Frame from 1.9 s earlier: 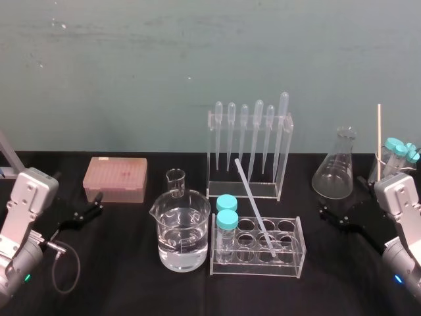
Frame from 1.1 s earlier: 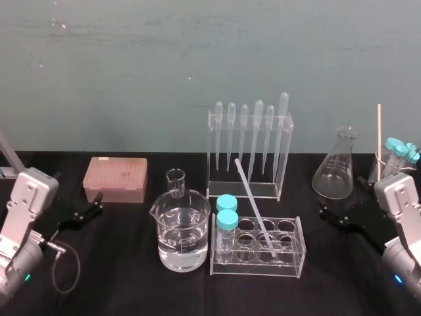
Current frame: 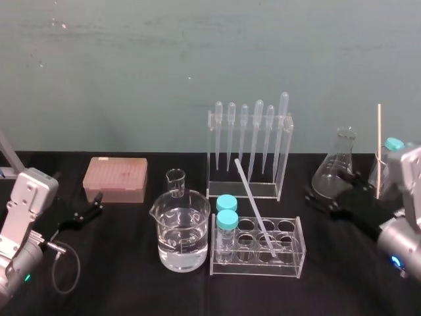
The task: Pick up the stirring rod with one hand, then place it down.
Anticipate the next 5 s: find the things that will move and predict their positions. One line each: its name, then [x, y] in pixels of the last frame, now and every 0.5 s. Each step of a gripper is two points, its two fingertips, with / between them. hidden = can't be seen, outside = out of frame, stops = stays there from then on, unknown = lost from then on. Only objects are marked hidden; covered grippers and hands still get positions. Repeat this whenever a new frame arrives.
translucent white stirring rod: [255, 207] [255, 207] [255, 207] [255, 207] [255, 207] [255, 204] [256, 199] [261, 181] [273, 146] [280, 128] [278, 131]
robot's right gripper: [300, 184]/[333, 169] [251, 178]/[277, 160] [228, 185]/[251, 164] [228, 185]/[250, 165] [233, 180]/[246, 168] [241, 176]/[244, 173] [242, 176]/[243, 174] [254, 150]/[257, 148] [279, 101]/[281, 99] [283, 94]/[285, 92] [279, 96]/[282, 94]

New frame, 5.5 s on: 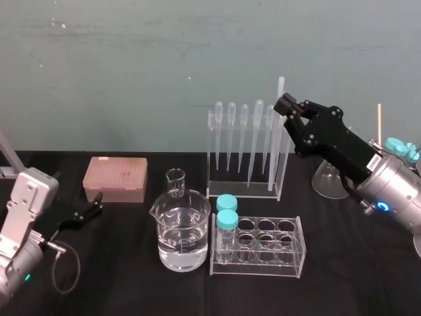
translucent white stirring rod: [276, 134] [276, 134] [276, 135] [275, 136] [274, 142] [272, 166] [268, 176] [263, 183] [259, 187] [259, 191] [260, 195]
robot's right gripper: [278, 99]/[280, 97] [278, 100]/[280, 98] [278, 101]/[280, 99] [276, 102]/[279, 100] [274, 108]/[277, 106] [271, 137]/[273, 135] [264, 148]/[267, 146] [259, 153]/[261, 151] [254, 157]/[256, 155] [253, 161]/[255, 160] [257, 164]/[259, 163]

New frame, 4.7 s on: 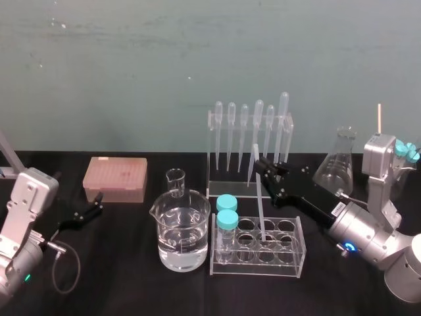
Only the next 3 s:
translucent white stirring rod: [260, 192] [261, 196] [259, 200] [257, 201] [255, 208] stops
robot's right gripper: [256, 162]/[258, 160] [257, 166]/[259, 164] [254, 171]/[256, 169] [251, 171]/[257, 167] [244, 175]/[261, 161] [269, 165]/[301, 151] [321, 185]/[358, 180]

